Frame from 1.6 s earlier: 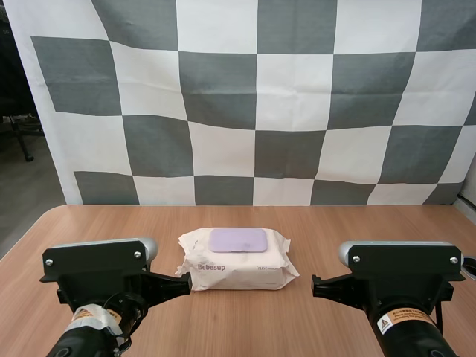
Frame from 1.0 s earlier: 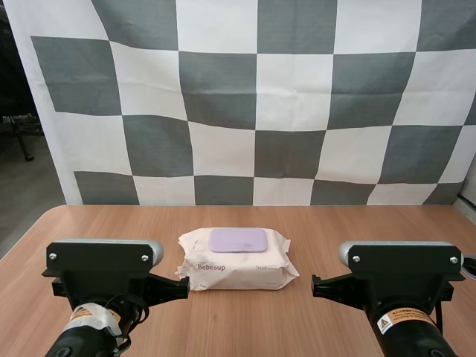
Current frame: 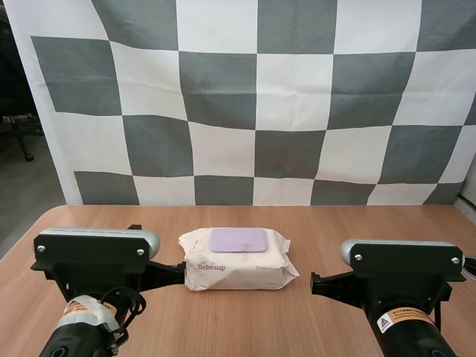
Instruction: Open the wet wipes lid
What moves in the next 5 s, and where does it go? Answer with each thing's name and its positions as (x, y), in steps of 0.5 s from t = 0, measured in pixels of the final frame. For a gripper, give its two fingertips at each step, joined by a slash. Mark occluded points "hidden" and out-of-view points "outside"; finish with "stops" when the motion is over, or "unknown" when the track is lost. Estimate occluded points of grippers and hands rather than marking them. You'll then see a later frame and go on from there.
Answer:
robot's left gripper: (137, 230)/(137, 230) (105, 160)/(105, 160) outside outside (144, 148)/(144, 148) (166, 213)/(166, 213) (158, 222)/(158, 222) (161, 244)/(180, 256) (176, 249)/(196, 262) (174, 251)/(193, 267) (181, 259)/(199, 272)
robot's right gripper: (362, 252)/(362, 252) (375, 194)/(375, 194) outside outside (361, 111)/(361, 111) (349, 128)/(349, 128) (349, 130)/(349, 130) (342, 149)/(342, 149) (334, 157)/(334, 157) (333, 160)/(333, 160) (331, 164)/(331, 164)

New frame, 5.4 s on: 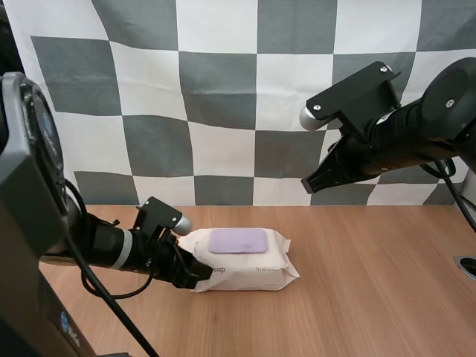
wet wipes pack: (237, 260) (237, 259) (256, 268) (262, 277) (266, 284) stops
purple wipes lid: (238, 240) (237, 239) (251, 244) (256, 252) (259, 260) stops
robot's left gripper: (196, 262)/(211, 275) (199, 267)/(208, 274) (226, 276)/(227, 278) (228, 285)/(229, 287) (228, 294)/(228, 296) stops
robot's right gripper: (331, 164)/(331, 164) (333, 166)/(333, 166) (310, 206)/(315, 201) (292, 264)/(300, 247) (273, 269)/(283, 245) (268, 277)/(279, 254) (264, 275)/(275, 253) (267, 280)/(278, 259) (256, 279)/(264, 257) (264, 275)/(269, 258) (264, 269)/(267, 260)

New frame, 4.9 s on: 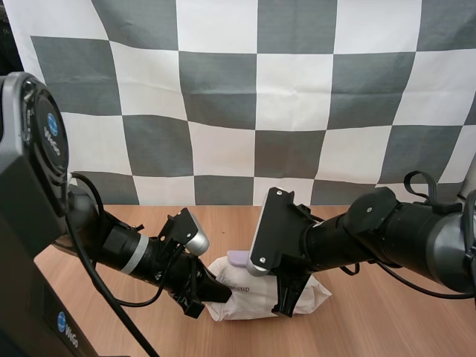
purple wipes lid: (258, 258) (257, 253) (254, 256) (252, 254) (252, 251) (252, 249) (251, 246) (247, 241) (242, 235) stops
robot's right gripper: (265, 270)/(267, 261) (268, 258)/(271, 249) (269, 239)/(269, 238) (272, 235)/(272, 235) (276, 270)/(276, 270) (267, 263)/(267, 263) (263, 247)/(263, 247) (257, 232)/(257, 232) (252, 230)/(252, 230) (244, 232)/(244, 232) (244, 226)/(245, 226)

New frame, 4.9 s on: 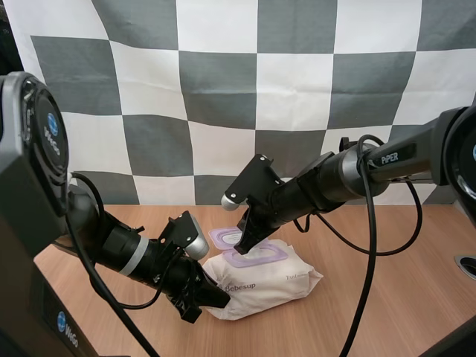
purple wipes lid: (236, 237) (249, 231) stops
robot's left gripper: (226, 300)/(226, 301) (205, 261)/(222, 288) (146, 142)/(183, 162) (93, 121)/(151, 126) (103, 213)/(153, 226) (113, 239)/(160, 250) (114, 251)/(161, 246) (106, 241)/(150, 225) (101, 242)/(148, 231) (94, 256)/(143, 261) (82, 253)/(133, 247)
robot's right gripper: (244, 227)/(244, 227) (250, 210)/(269, 182) (282, 127)/(320, 103) (349, 64)/(411, 65) (321, 194)/(372, 185) (336, 220)/(386, 214) (326, 250)/(372, 239) (334, 241)/(381, 246) (338, 239)/(386, 243) stops

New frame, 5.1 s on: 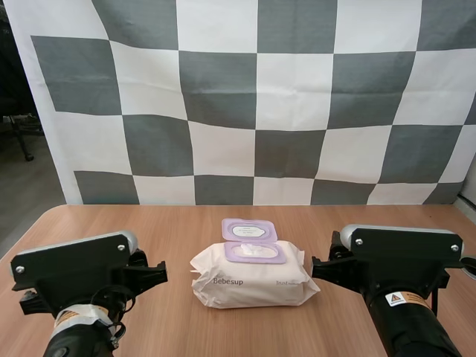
robot's left gripper: (85, 259)/(135, 249) (123, 254)/(123, 254) (123, 254)/(123, 254) (123, 254)/(123, 254) (123, 254)/(123, 254) (123, 254)/(123, 254) (123, 254)/(124, 254) (162, 253)/(163, 253) (163, 253)/(163, 253) (143, 250)/(143, 250) (144, 253)/(144, 253)
robot's right gripper: (338, 239)/(386, 243) (338, 239)/(386, 243) (333, 245)/(380, 248) (348, 255)/(353, 255) (350, 255)/(350, 255) (361, 257)/(361, 257) (368, 257)/(368, 257) (352, 237)/(352, 237) stops

